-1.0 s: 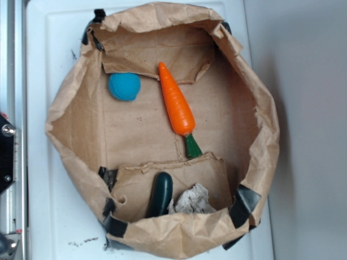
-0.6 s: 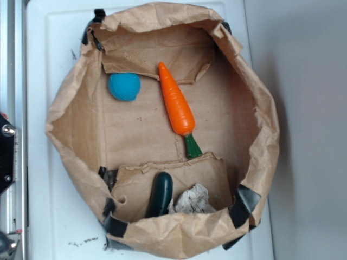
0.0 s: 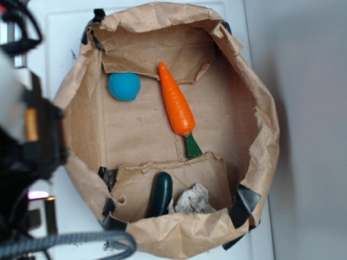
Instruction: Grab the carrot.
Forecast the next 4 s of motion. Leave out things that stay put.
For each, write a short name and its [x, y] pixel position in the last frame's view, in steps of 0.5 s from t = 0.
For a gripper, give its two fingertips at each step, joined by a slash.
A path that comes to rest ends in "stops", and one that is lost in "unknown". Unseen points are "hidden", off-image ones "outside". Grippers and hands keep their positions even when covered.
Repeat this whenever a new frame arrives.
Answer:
orange toy carrot: [179, 109] [179, 109] [179, 109] [179, 109] [179, 109] [179, 109] [189, 105] [196, 105] [194, 110]
robot's right gripper: [24, 139]/[27, 233] [144, 111]/[121, 178] [168, 91]/[151, 155] [179, 85]/[153, 140] [164, 84]/[136, 128] [176, 89]/[149, 130] [194, 89]/[168, 129] [194, 92]/[172, 129] [185, 102]/[169, 131]

